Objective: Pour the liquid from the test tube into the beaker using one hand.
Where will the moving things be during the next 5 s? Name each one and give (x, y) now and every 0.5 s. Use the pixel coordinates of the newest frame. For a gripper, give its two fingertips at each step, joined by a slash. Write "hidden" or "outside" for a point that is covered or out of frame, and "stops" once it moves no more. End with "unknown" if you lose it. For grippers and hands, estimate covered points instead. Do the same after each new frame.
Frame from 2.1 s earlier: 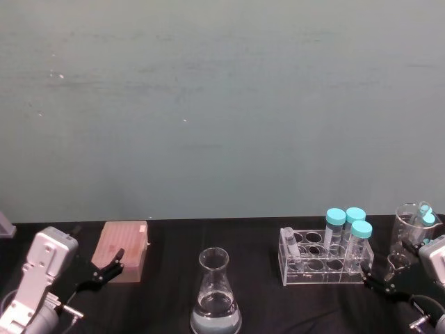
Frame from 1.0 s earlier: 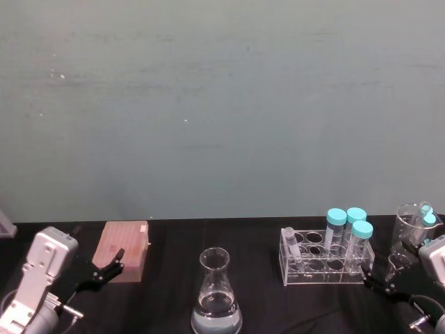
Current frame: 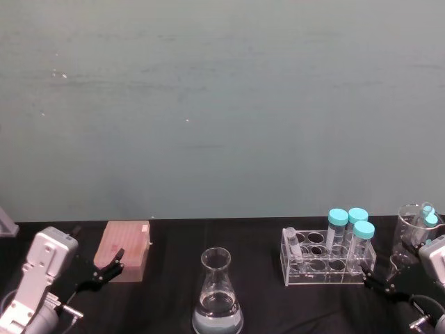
right gripper: (362, 264)/(403, 241) (358, 262)/(398, 238) (353, 261)/(393, 236) (325, 255)/(361, 227) (291, 249)/(323, 217) (272, 248)/(303, 215) (266, 253)/(297, 221) (269, 254)/(295, 226) (274, 249)/(294, 229) (277, 247)/(293, 233) (281, 246)/(292, 238)

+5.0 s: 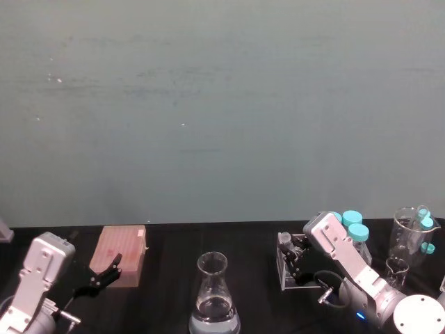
clear uncapped test tube: (293, 254) (298, 253) (300, 248) (296, 235) (284, 218) (258, 229) (249, 228) (244, 223) (241, 224) (240, 225) (237, 226)
right gripper: (281, 246)/(292, 238) (287, 244)/(299, 238) (289, 240)/(301, 233) (285, 225)/(296, 218) (270, 207)/(280, 197) (242, 226)/(250, 213) (236, 236)/(240, 219) (233, 235)/(235, 217) (231, 237)/(232, 220) (232, 238)/(231, 222) (232, 239)/(228, 224)

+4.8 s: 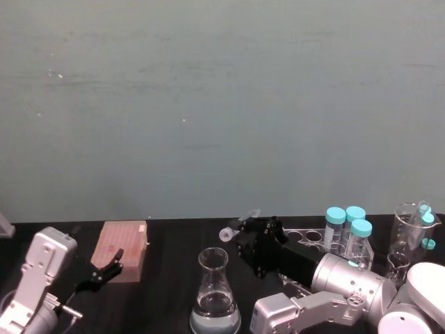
clear uncapped test tube: (238, 225) (234, 226) (235, 226) (234, 225) (234, 223) (234, 222) (235, 222) (235, 223) (246, 214) (261, 204) (291, 218)
right gripper: (233, 238)/(229, 223) (230, 239)/(225, 225) (232, 239)/(225, 226) (231, 239)/(224, 226) (231, 237)/(223, 225) (231, 236)/(223, 226) (231, 237)/(223, 227) (231, 238)/(223, 228) (238, 224)/(236, 212) (247, 206)/(254, 191) (280, 209)/(290, 198)

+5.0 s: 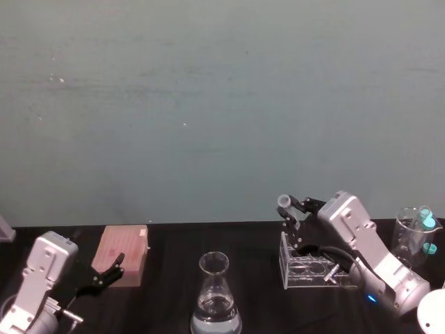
clear uncapped test tube: (291, 218) (301, 230) (302, 232) (302, 236) (302, 241) (302, 244) (301, 252) (301, 247) (296, 244) stops
right gripper: (280, 209)/(290, 198) (293, 221)/(306, 212) (294, 223)/(307, 215) (295, 227)/(308, 219) (296, 232)/(309, 226) (295, 235)/(309, 229) (290, 237)/(310, 225) (284, 240)/(313, 218) (280, 238)/(313, 214) stops

